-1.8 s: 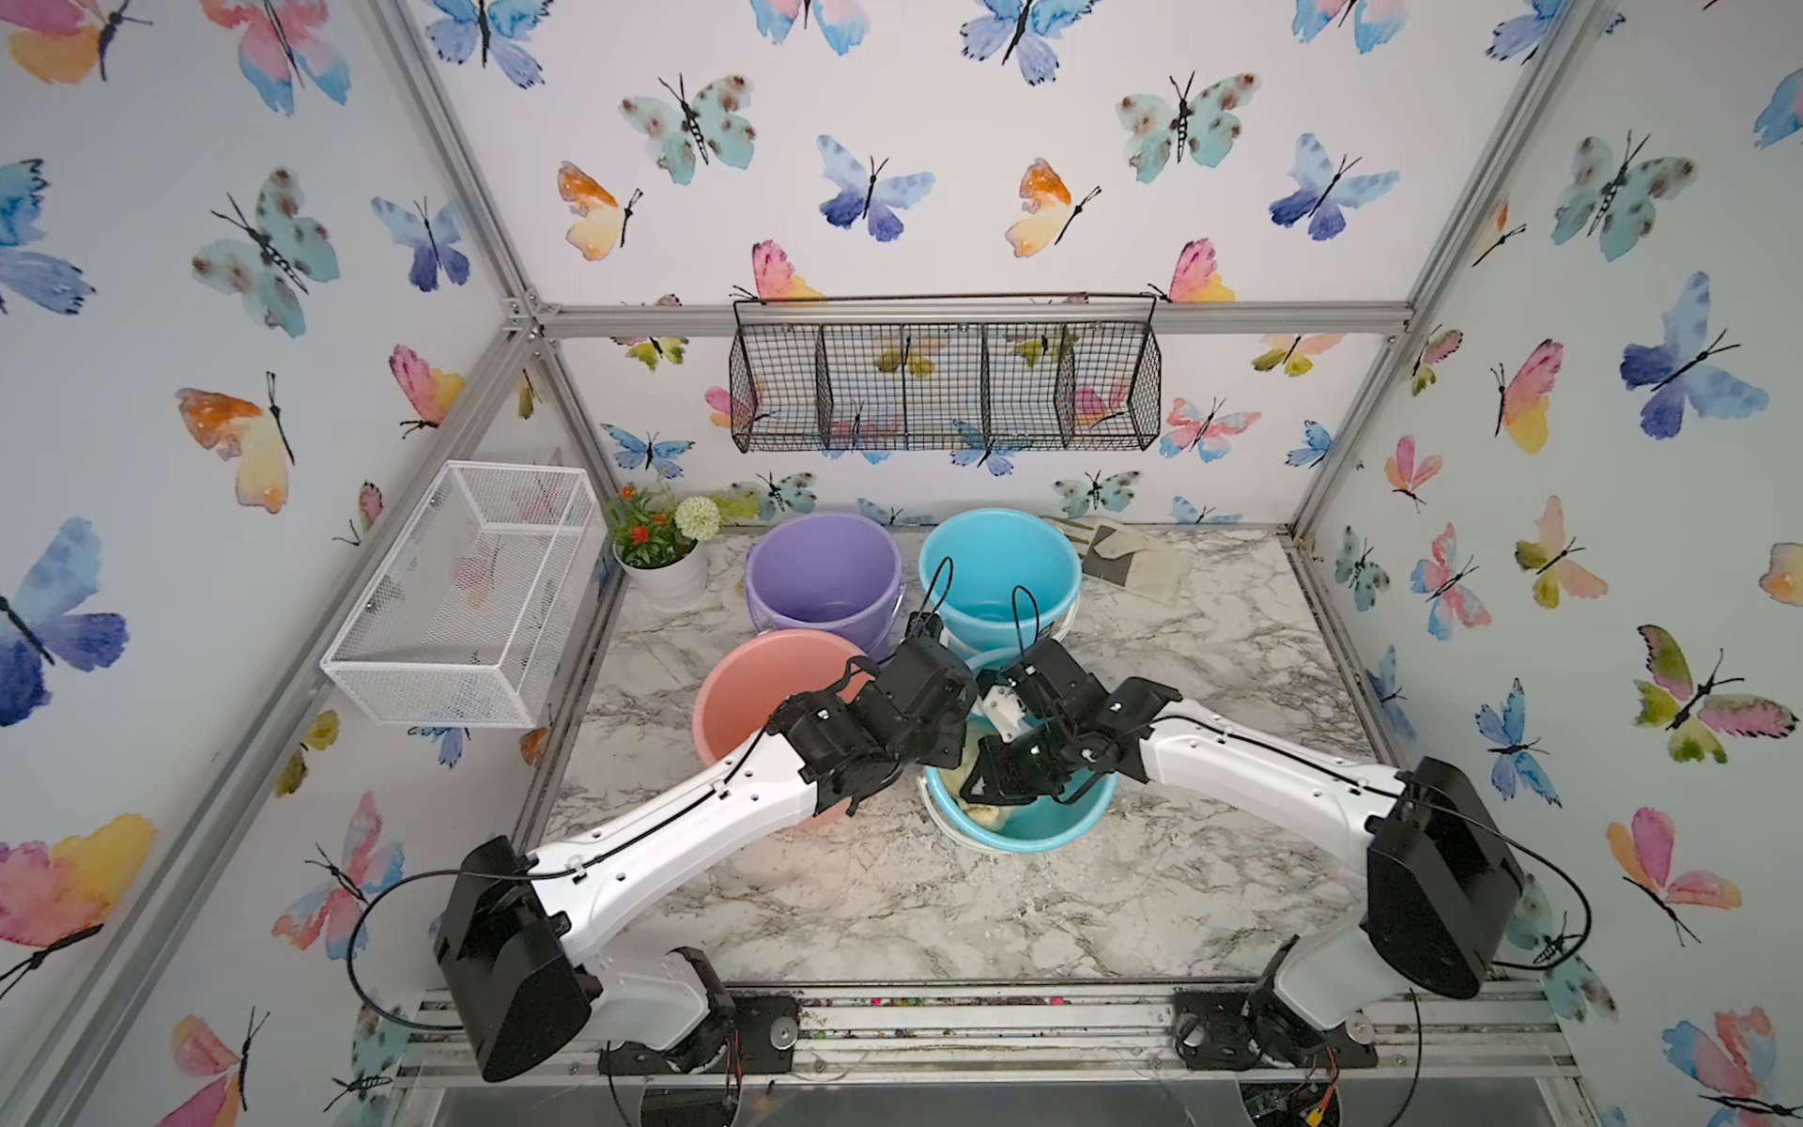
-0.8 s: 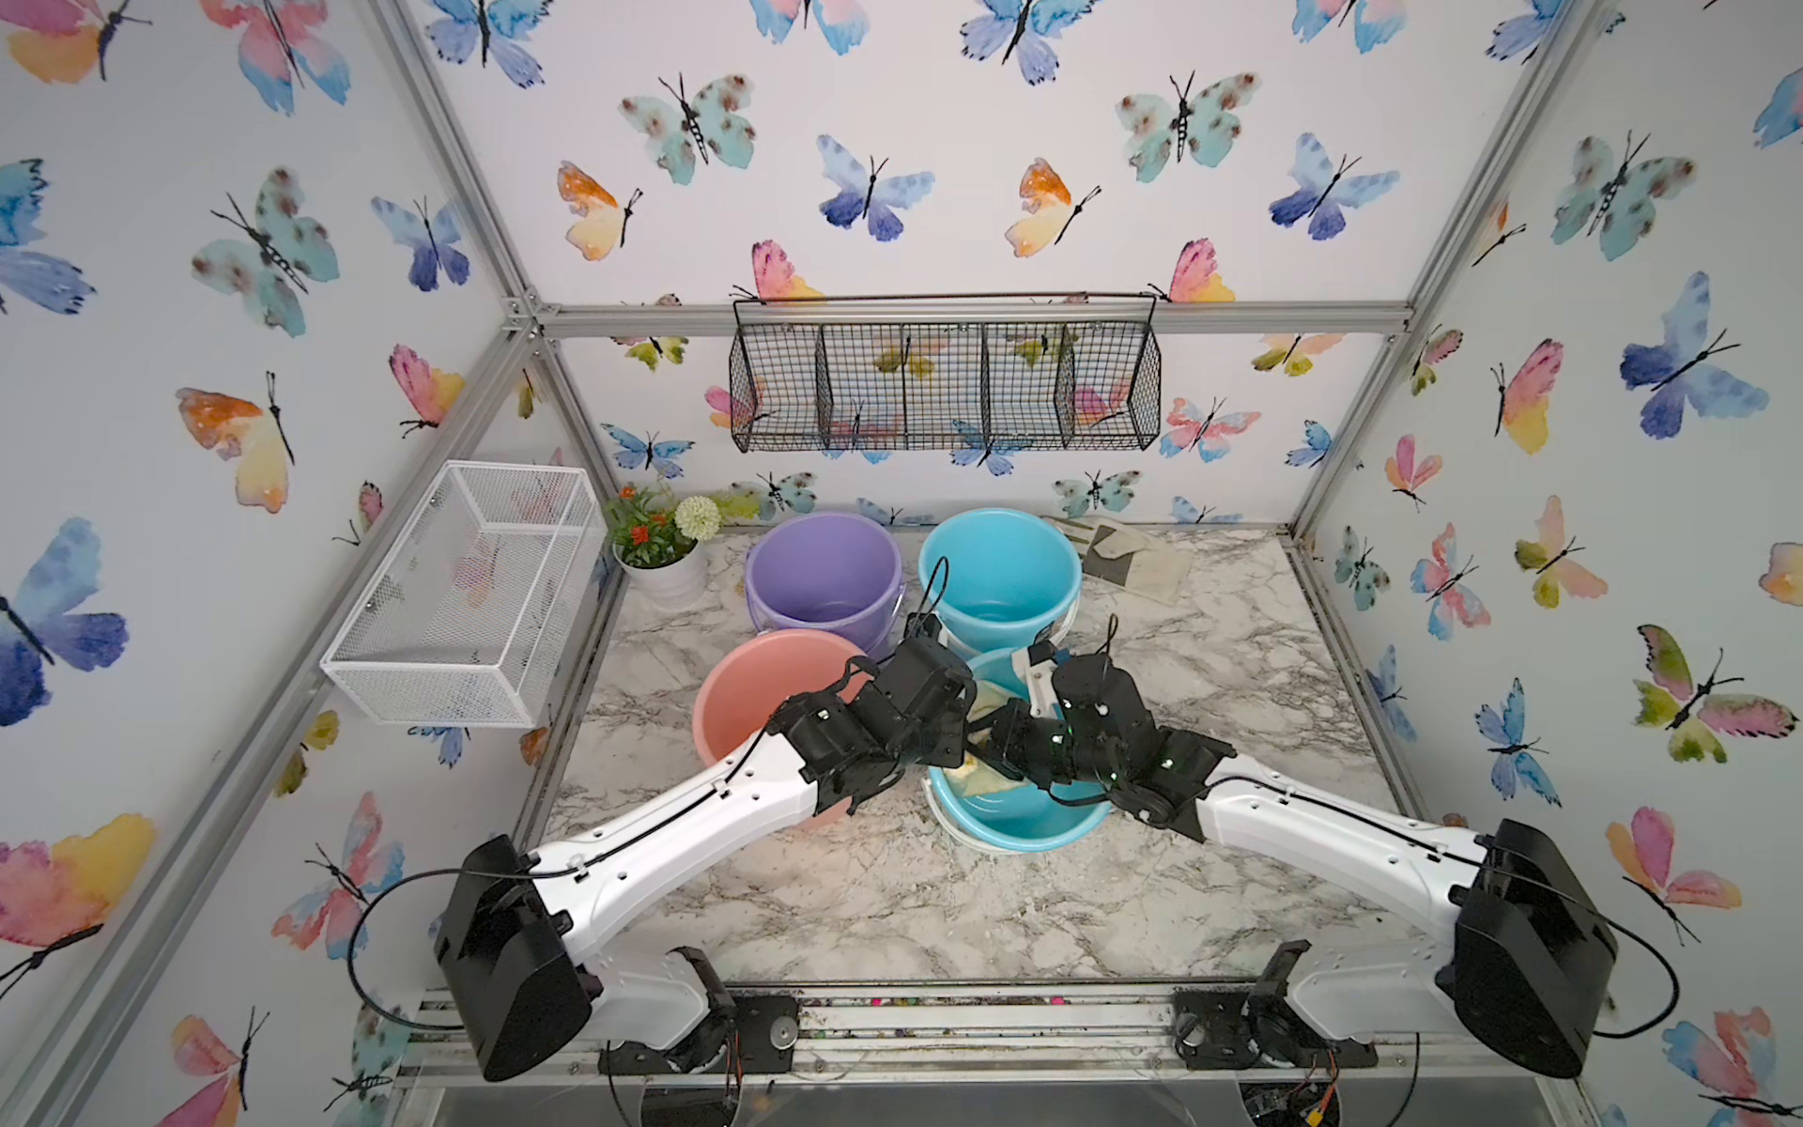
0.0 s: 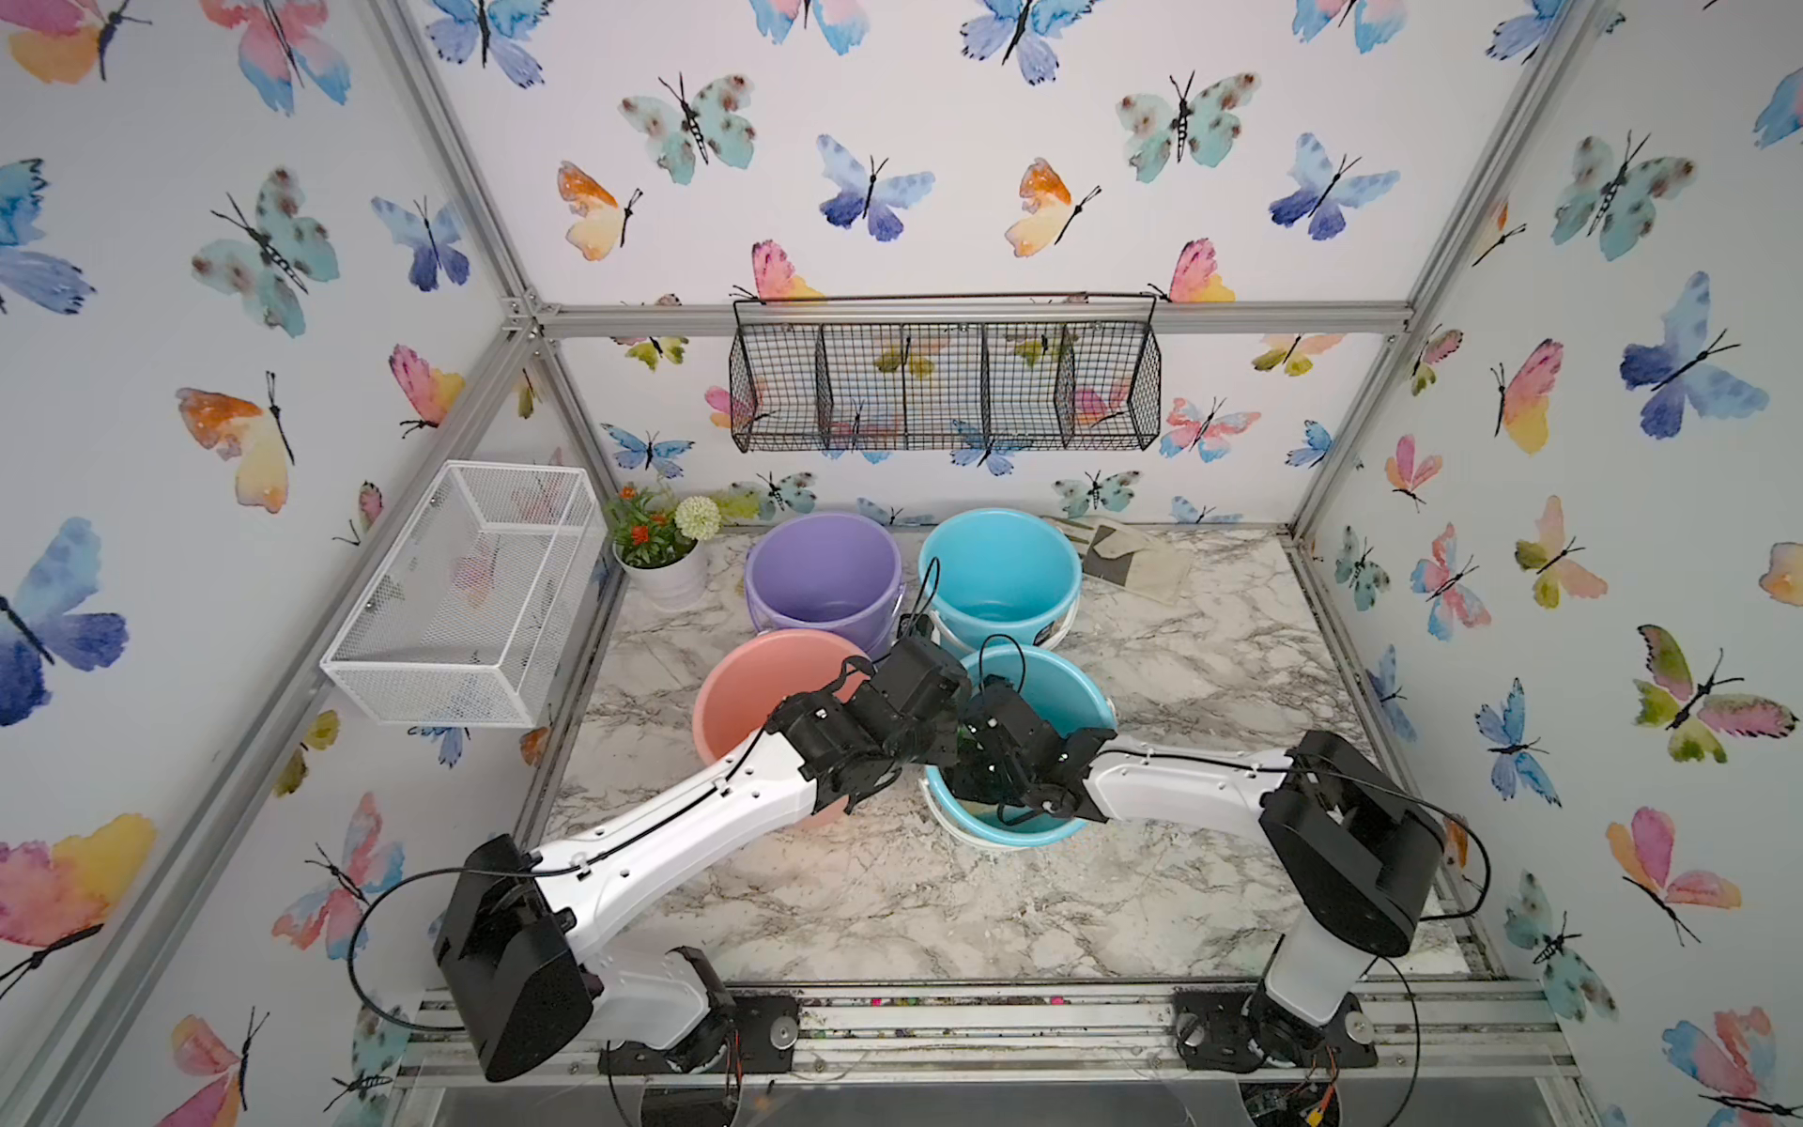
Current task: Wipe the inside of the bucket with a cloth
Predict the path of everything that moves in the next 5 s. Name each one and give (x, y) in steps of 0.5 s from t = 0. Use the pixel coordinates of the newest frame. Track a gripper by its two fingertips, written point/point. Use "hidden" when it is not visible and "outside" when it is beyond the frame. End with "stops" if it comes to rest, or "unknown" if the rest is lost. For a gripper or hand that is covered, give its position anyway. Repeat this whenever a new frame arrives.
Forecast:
yellow cloth: (983, 772) (991, 751) (996, 730) (996, 733) (993, 750) (993, 732) (1022, 703) (1078, 707) (1091, 760) (1043, 778) (998, 757)
robot's right gripper: (948, 775)/(949, 775) (965, 758)/(965, 758) (989, 725)/(990, 725) (969, 724)/(970, 723) (966, 748)/(966, 748) (965, 725)/(966, 725) (979, 694)/(980, 693) (1029, 680)/(1030, 679) (1069, 752)/(1071, 752) (995, 824)/(996, 823) (958, 744)/(959, 744)

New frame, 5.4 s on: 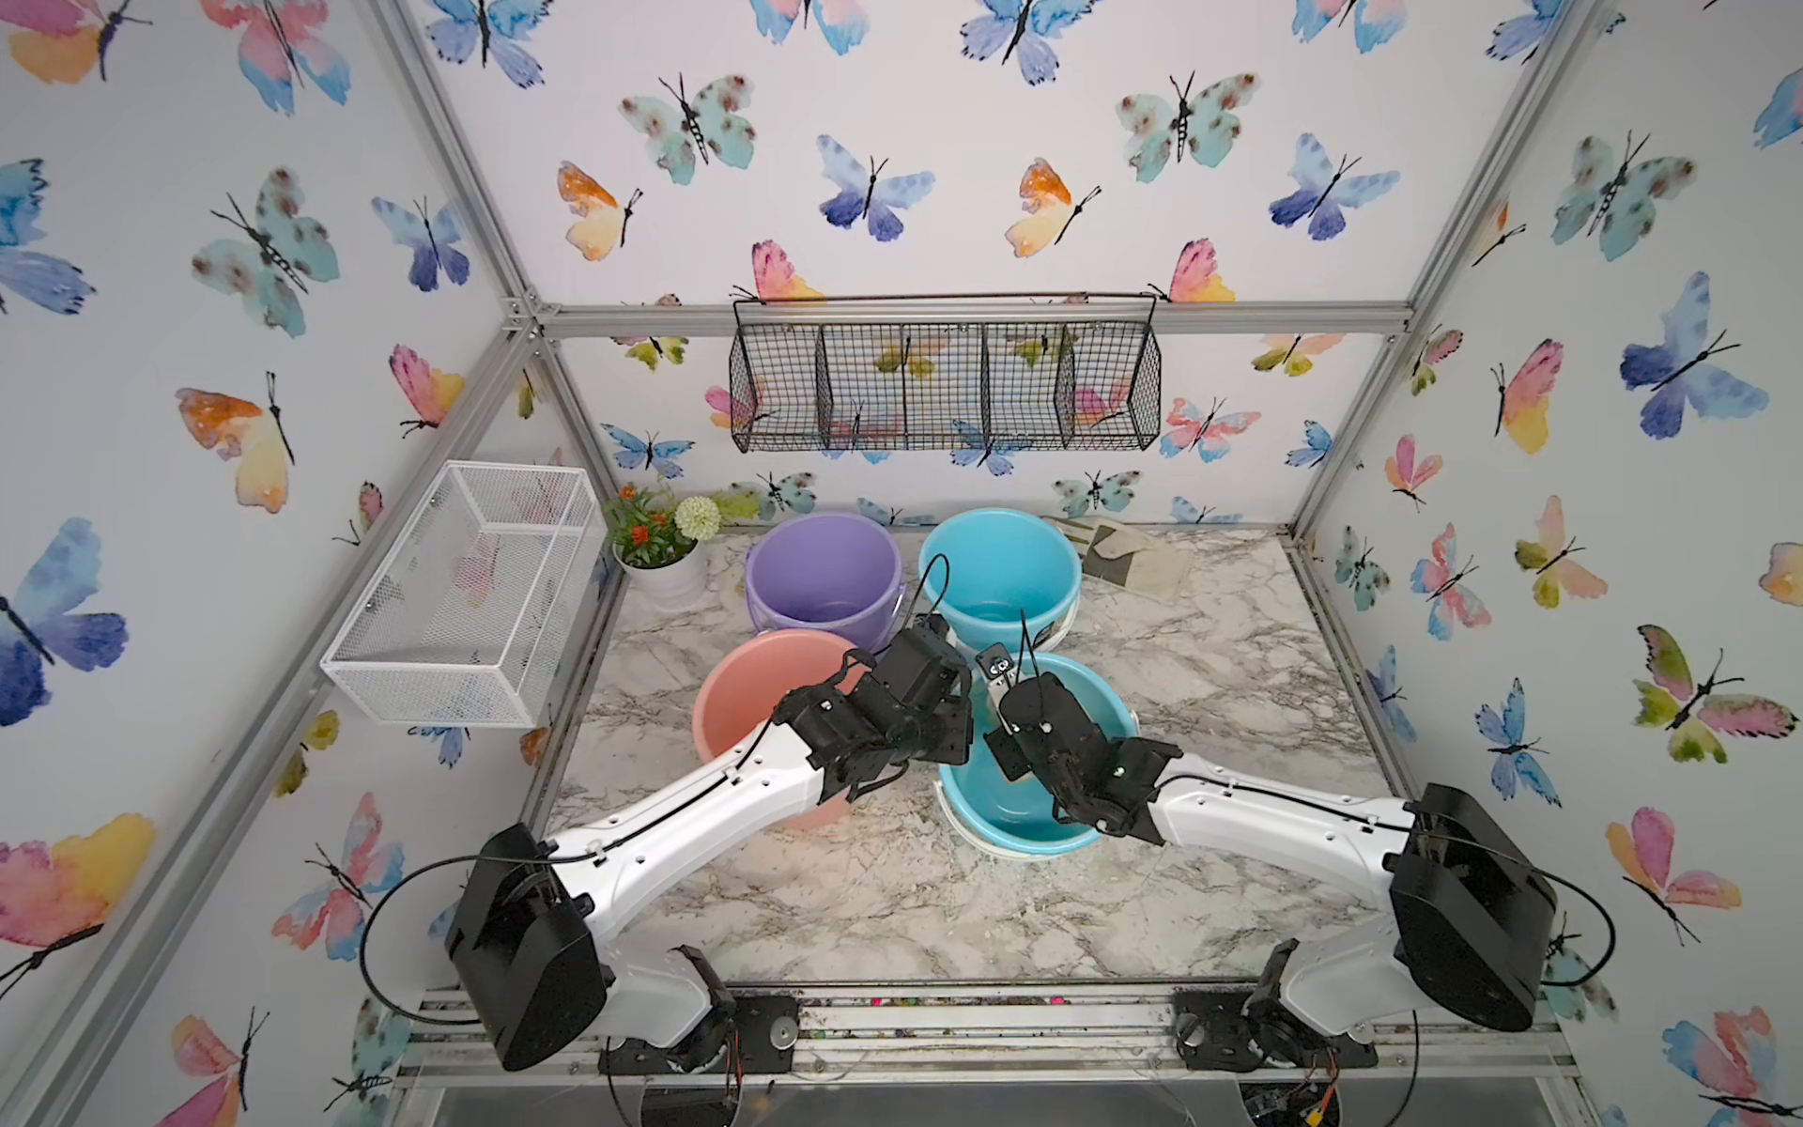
blue plastic bucket: (1037, 755) (1039, 764) (1039, 771) (1037, 775) (1037, 758) (1056, 750) (1075, 742) (1181, 644) (1199, 626) (1209, 615) (1216, 606)
yellow cloth: (1025, 730) (1048, 784) (1042, 807) (992, 783) (995, 744) (1068, 729) (1142, 714) (1253, 698) (1249, 708) (1233, 711) (1214, 712)
robot's left gripper: (957, 723)/(961, 724) (957, 729)/(962, 730) (960, 732)/(964, 732) (960, 734)/(964, 735) (956, 724)/(961, 724) (961, 727)/(966, 728) (996, 706)/(1000, 706) (1108, 593)/(1112, 593) (1122, 598)/(1126, 598) (1117, 583)/(1140, 578) (1122, 575)/(1147, 570)
robot's right gripper: (1006, 700)/(1007, 699) (1068, 765)/(1069, 764) (1023, 842)/(1024, 842) (960, 782)/(961, 782) (986, 712)/(987, 711) (1052, 721)/(1053, 721) (1154, 694)/(1155, 694) (1279, 671)/(1280, 672) (1267, 687)/(1269, 687) stops

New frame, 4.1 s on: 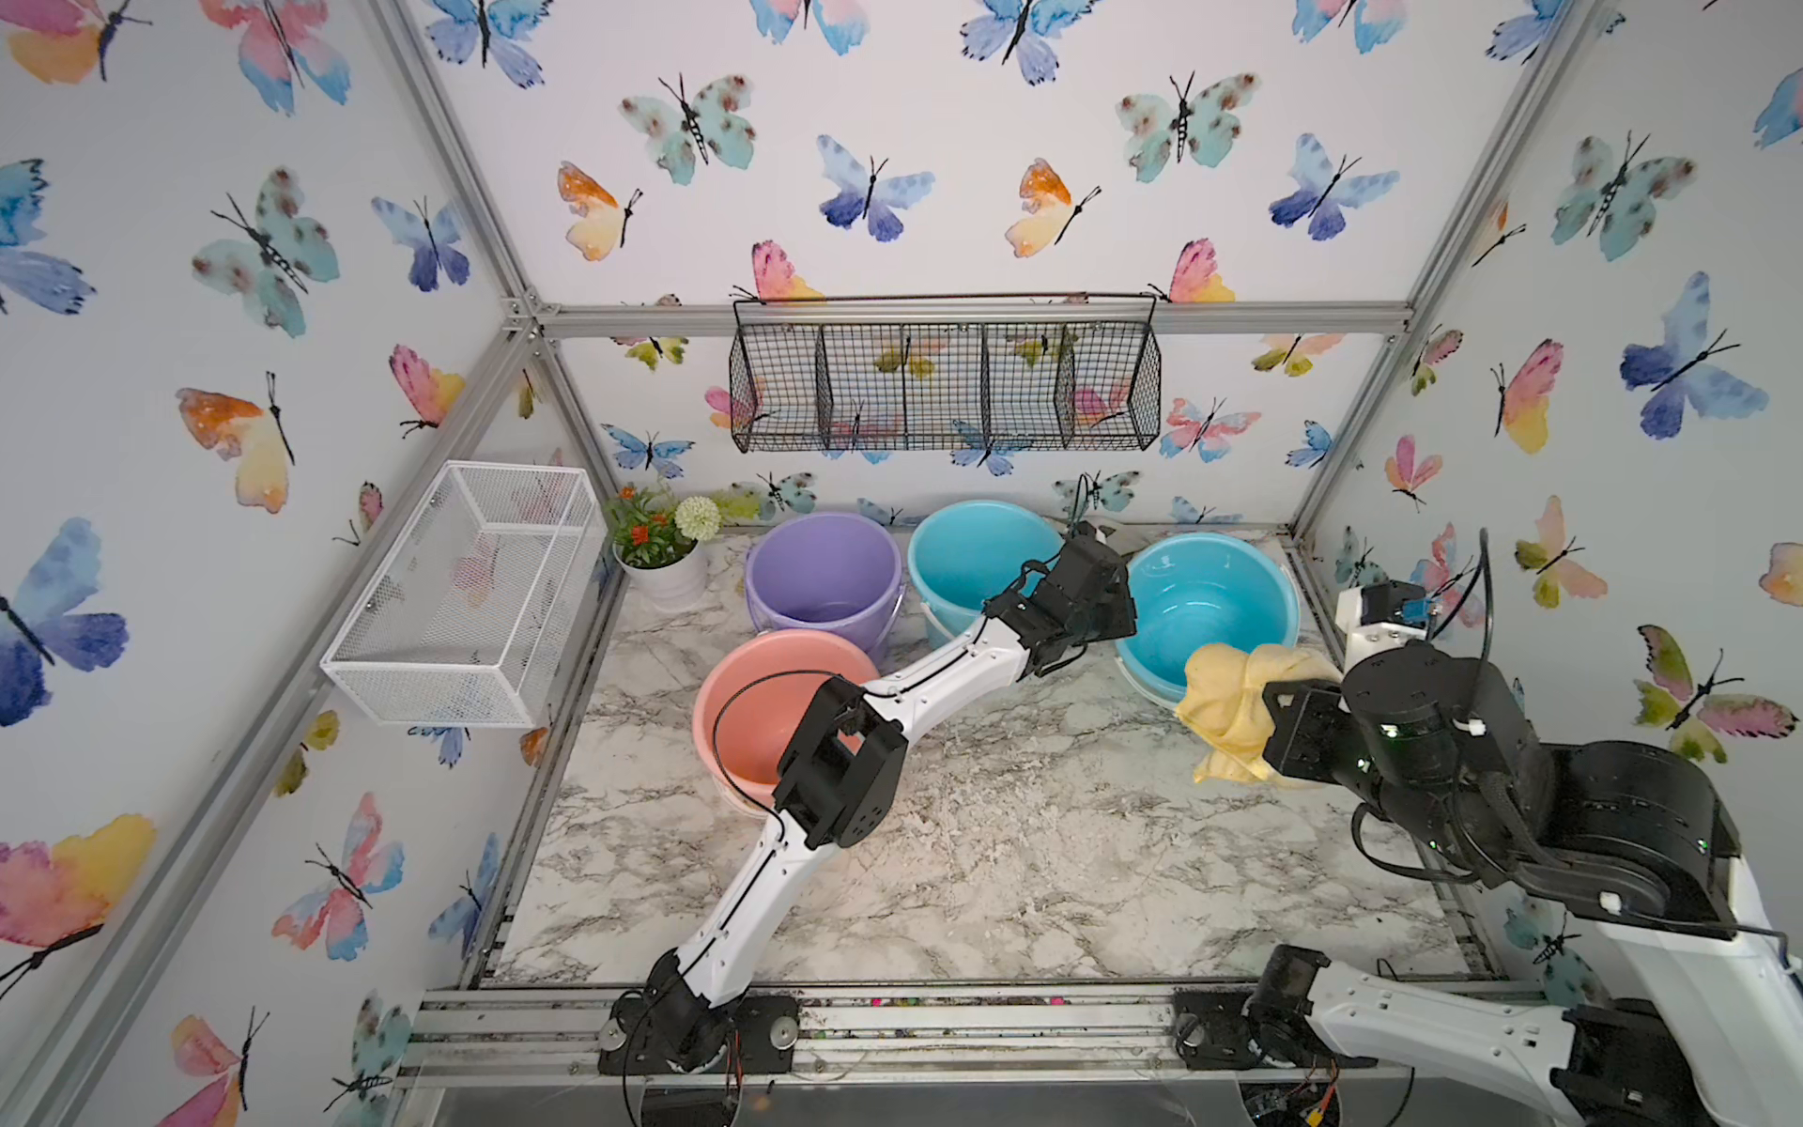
blue plastic bucket: (1203, 623) (1210, 613) (1218, 604) stops
blue plastic bucket: (989, 586) (989, 586) (989, 586) (989, 586) (989, 586) (989, 586) (998, 610) (1009, 638) (1022, 692) (1032, 749) (1040, 779)
yellow cloth: (1248, 710) (1229, 711) (1210, 712) (1192, 713) (1169, 710) (1155, 710) (1141, 688) (1120, 661) (1074, 697) (1029, 763) (1006, 799)
robot's left gripper: (1120, 601)/(1124, 600) (1118, 582)/(1142, 576) (1122, 564)/(1149, 559) (1000, 470)/(1029, 462) (914, 513)/(938, 510) (904, 522)/(929, 524) (933, 537)/(939, 538) (938, 581)/(943, 581) (984, 675)/(988, 676) (966, 708)/(970, 708) (971, 712)/(975, 713)
robot's right gripper: (1264, 689)/(1265, 690) (1263, 694)/(1264, 694) (1261, 695)/(1263, 695) (1208, 690)/(1209, 690) (1183, 685)/(1185, 685) (1167, 685)/(1169, 685) (1160, 681)/(1161, 681) (1136, 641)/(1137, 641) (1097, 613)/(1099, 613) (1038, 732)/(1038, 732) (1004, 818)/(1005, 817)

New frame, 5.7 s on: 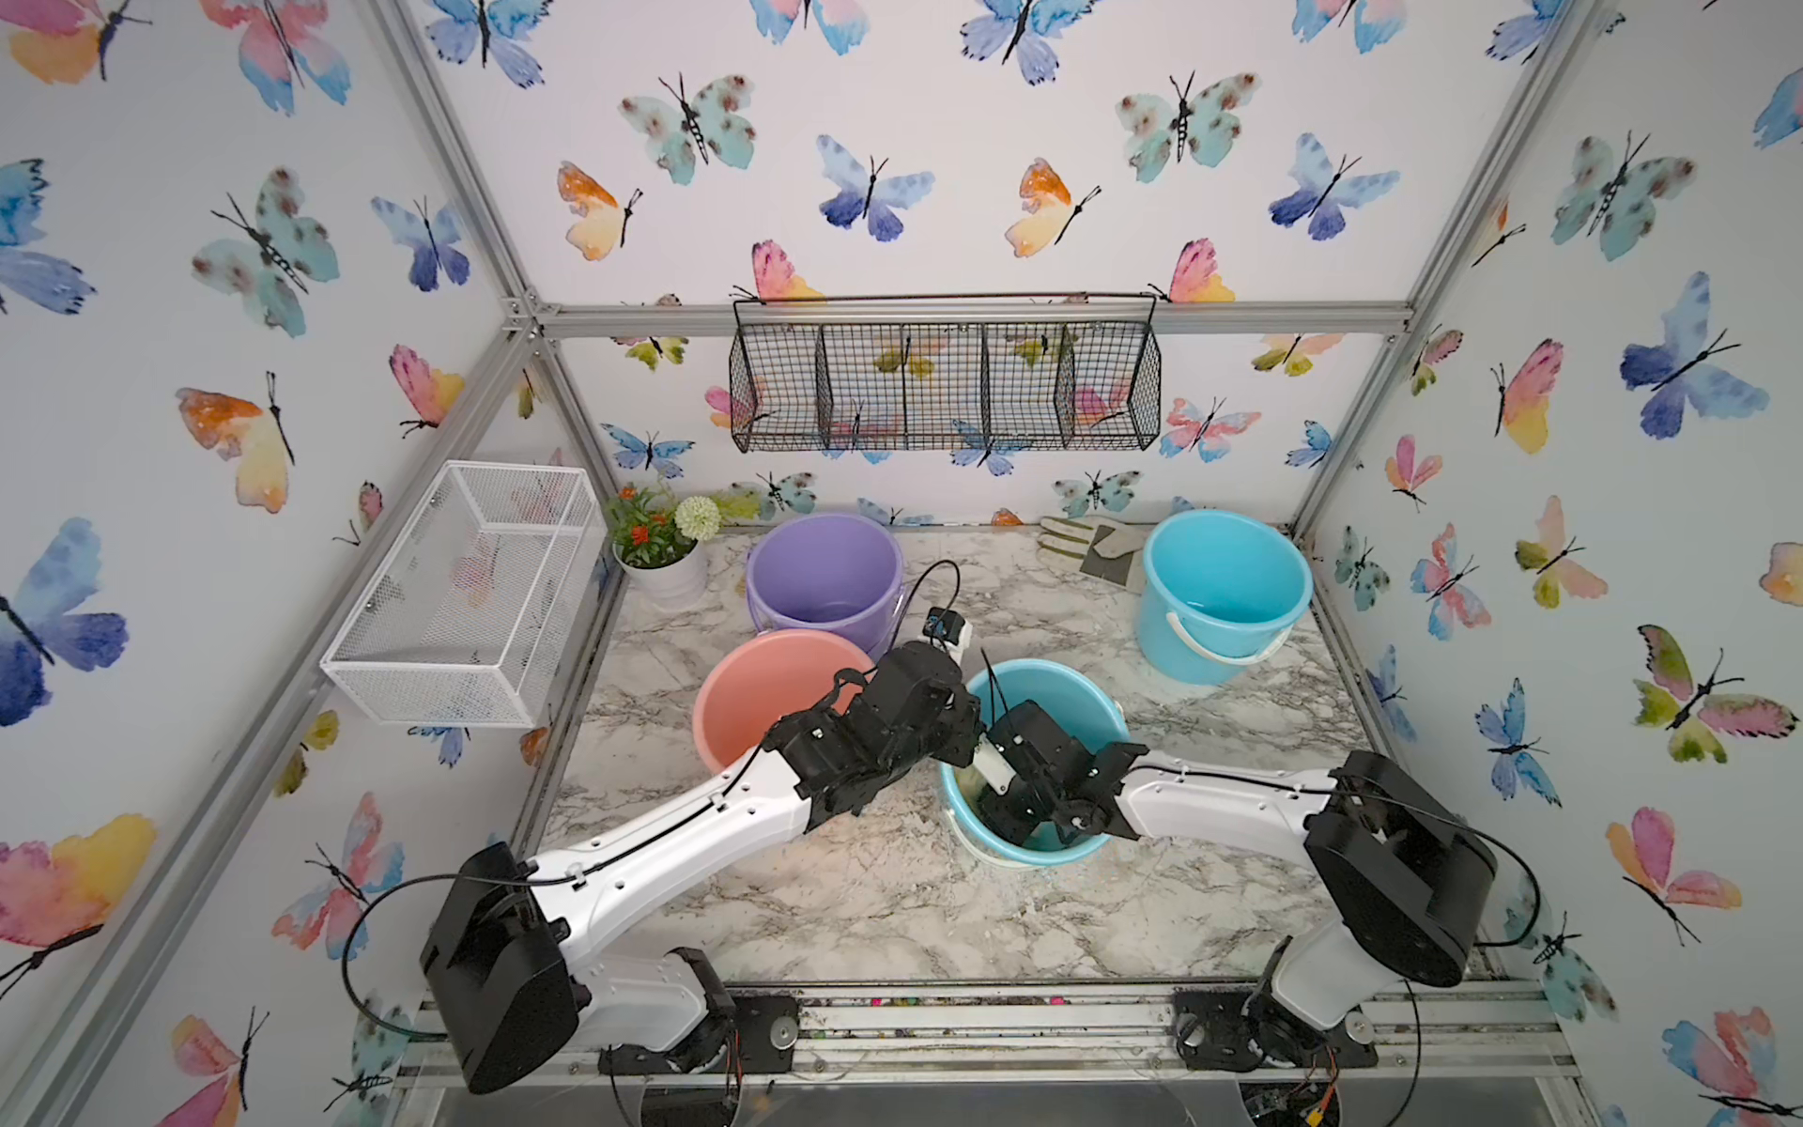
yellow cloth: (995, 783) (997, 799) (1000, 820) (992, 790) (982, 752) (985, 775) (991, 808) (983, 809) (976, 794) (972, 765) (982, 739)
robot's left gripper: (971, 704)/(975, 705) (961, 702)/(965, 704) (940, 725)/(944, 726) (940, 730)/(944, 731) (946, 725)/(950, 726) (942, 722)/(946, 724) (945, 740)/(949, 741) (939, 741)/(943, 742) stops
robot's right gripper: (982, 804)/(983, 804) (1012, 762)/(1013, 762) (1004, 831)/(1005, 830) (954, 824)/(955, 823) (985, 745)/(986, 745) (1017, 742)/(1018, 741) (1010, 822)/(1011, 822) (961, 834)/(962, 834) (942, 799)/(943, 799) (963, 742)/(963, 741) (998, 720)/(999, 720)

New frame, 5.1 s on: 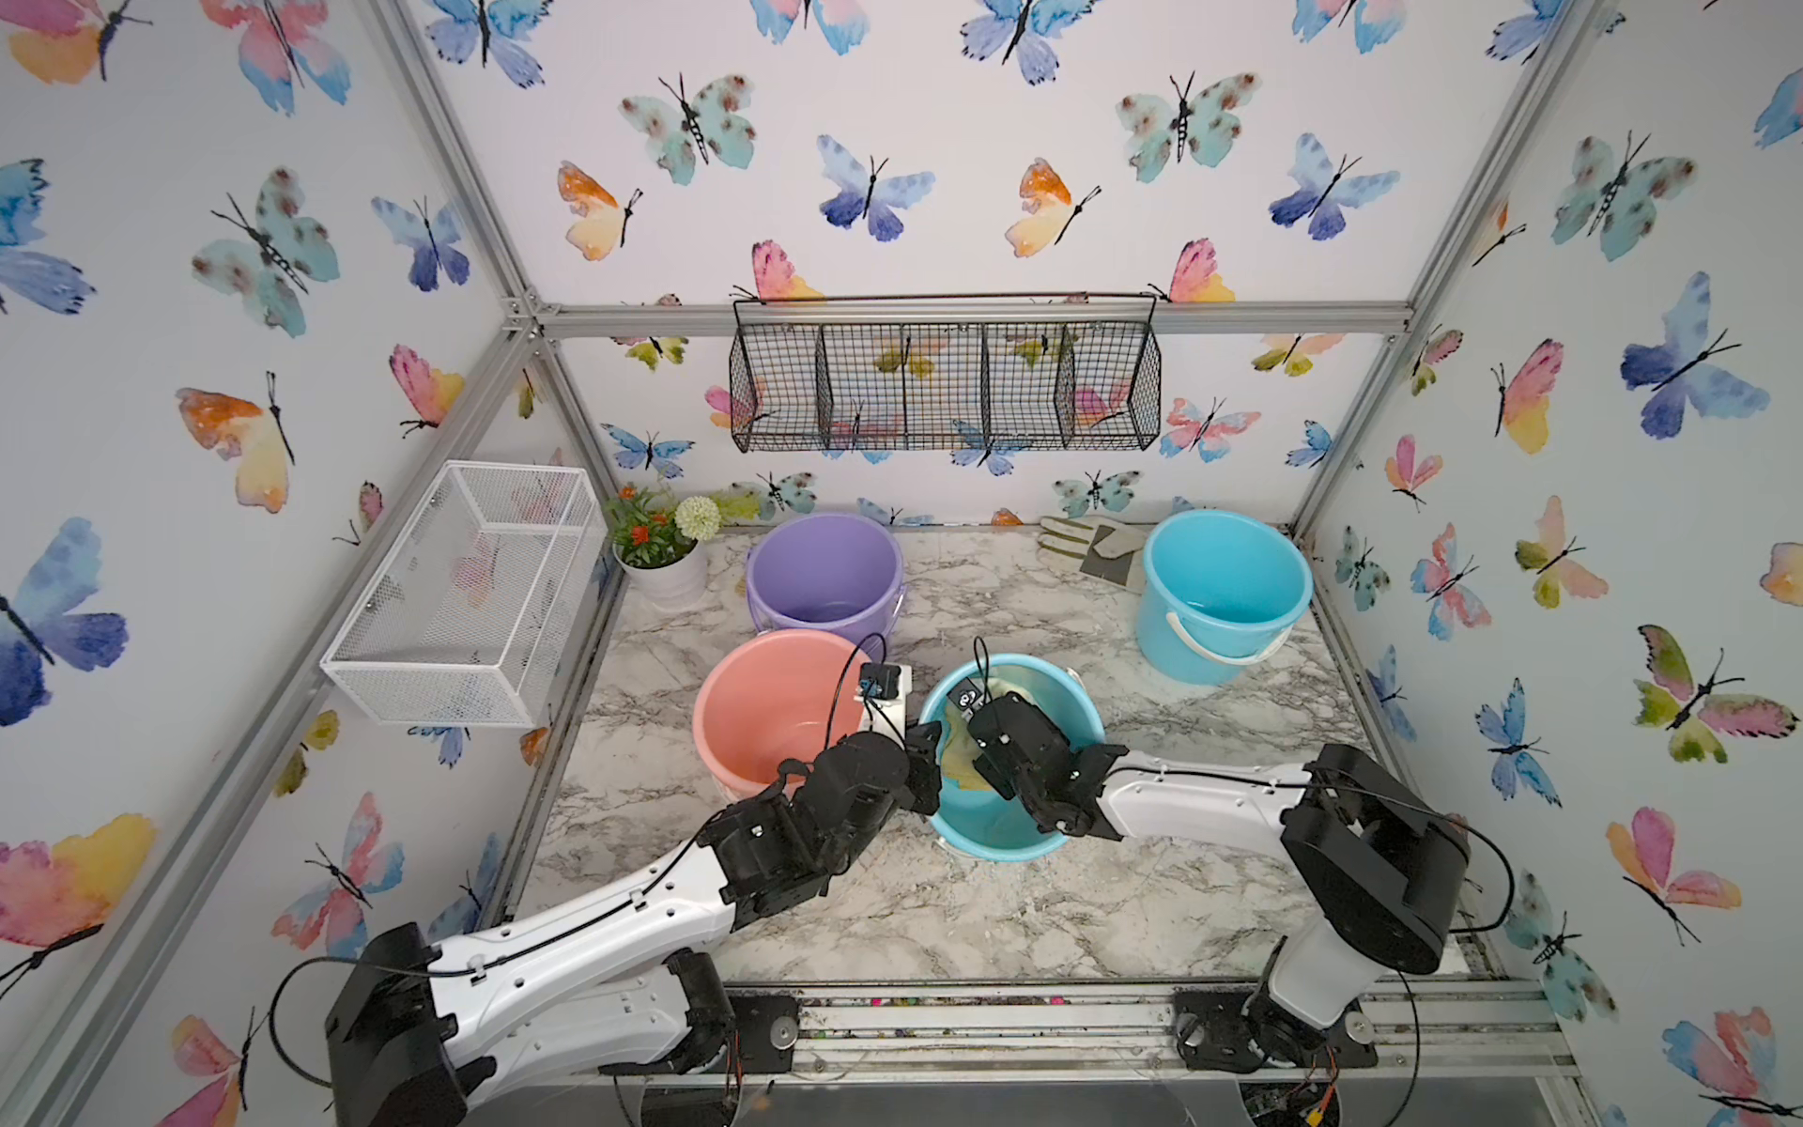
blue plastic bucket: (1011, 758) (1023, 786) (1034, 787) (1041, 777) (1047, 779) (1045, 785) (1040, 788) (1026, 784) (1015, 774) (1011, 772) (1020, 784)
yellow cloth: (983, 735) (1004, 796) (1009, 820) (997, 796) (999, 766) (993, 735) (985, 723) (982, 779) (976, 793) (974, 783) (987, 755)
robot's left gripper: (932, 729)/(936, 730) (941, 742)/(945, 743) (954, 747)/(958, 748) (967, 731)/(971, 732) (970, 735)/(973, 735) (968, 742)/(972, 742) (964, 745)/(968, 745) (949, 741)/(952, 741) stops
robot's right gripper: (1002, 723)/(1003, 722) (1028, 786)/(1028, 785) (1009, 849)/(1010, 849) (989, 824)/(990, 824) (983, 762)/(984, 761) (991, 698)/(993, 697) (982, 708)/(984, 707) (990, 784)/(991, 783) (976, 800)/(977, 799) (979, 804)/(980, 804) (992, 729)/(992, 729)

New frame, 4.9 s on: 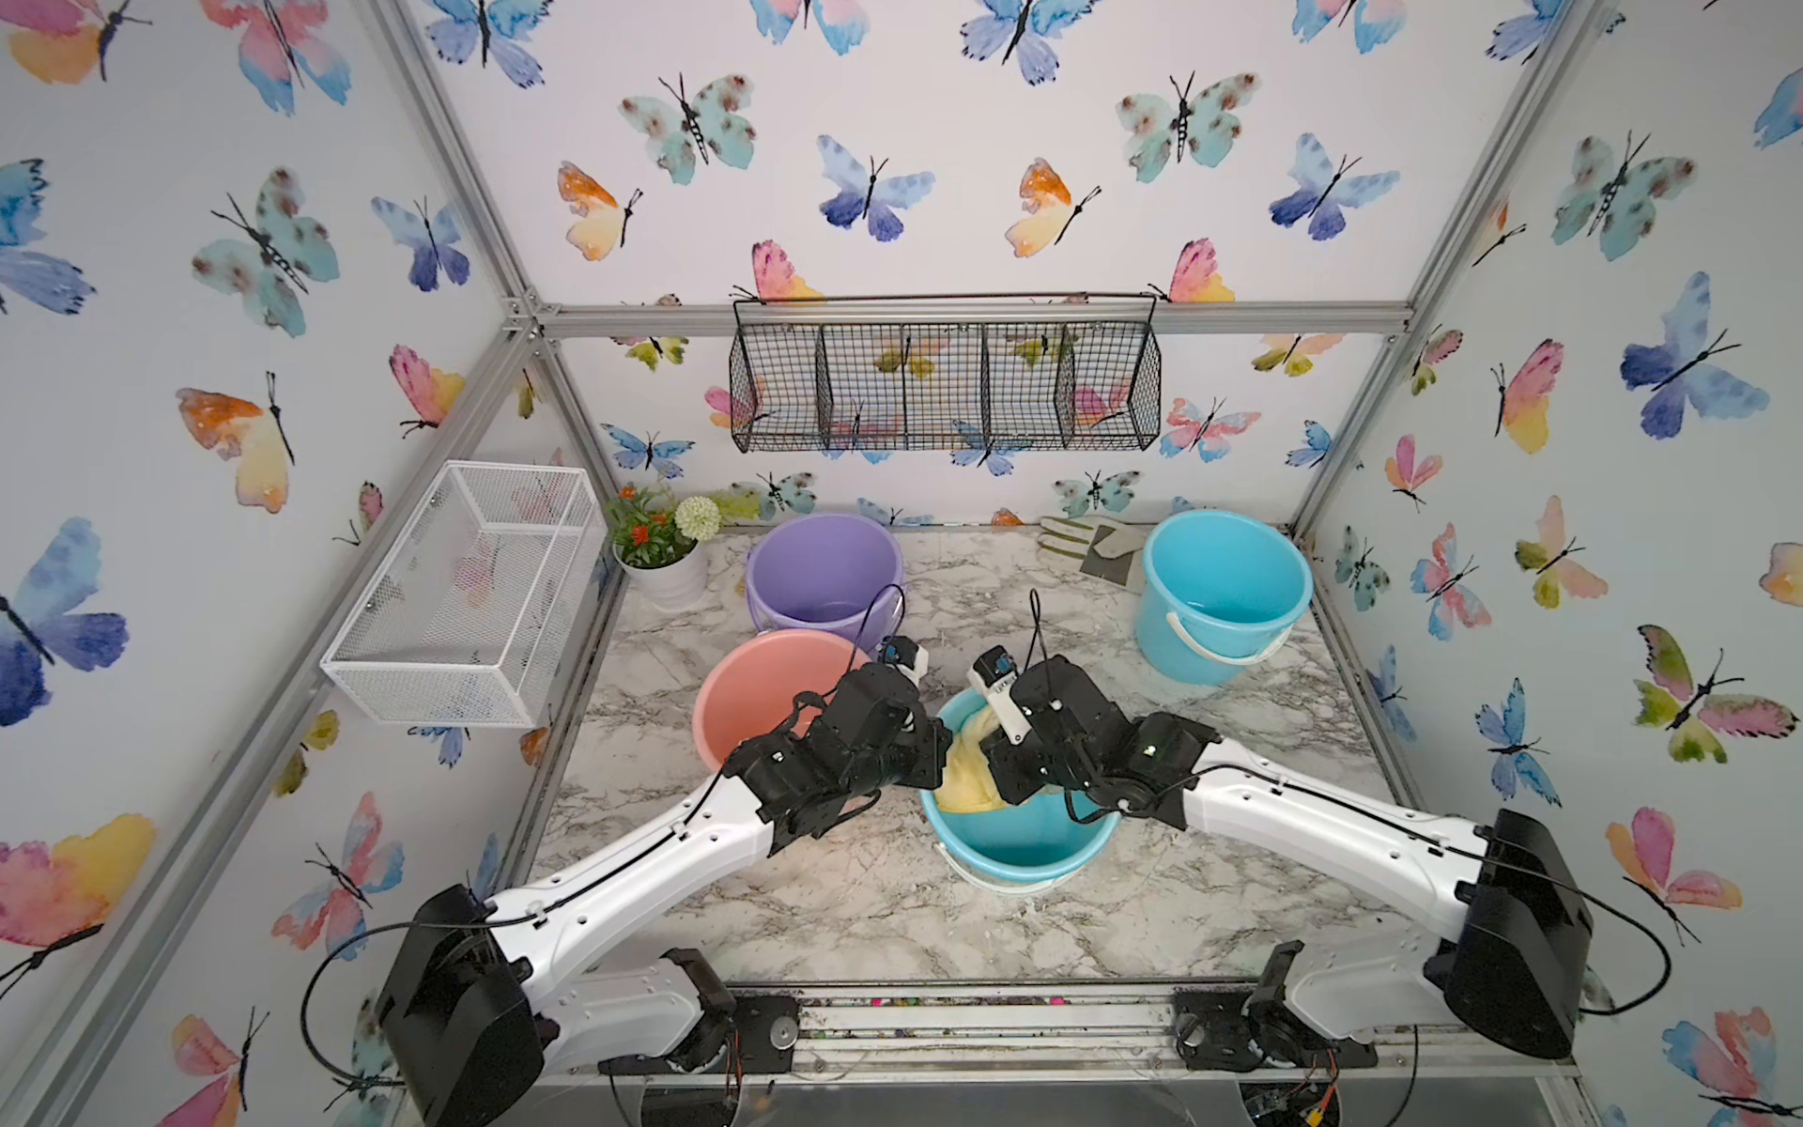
yellow cloth: (980, 761) (1014, 733) (1030, 778) (1038, 808) (1035, 812) (1031, 817) (1044, 787) (1051, 778) (1041, 812) (1021, 817) (1006, 817)
robot's right gripper: (985, 746)/(986, 745) (1019, 693)/(1020, 692) (1033, 736)/(1034, 735) (1038, 799)/(1039, 798) (1027, 807)/(1028, 806) (1024, 790)/(1025, 789) (1044, 755)/(1045, 754) (1066, 748)/(1066, 747) (1054, 803)/(1054, 802) (1027, 826)/(1027, 825) (1010, 820)/(1011, 819)

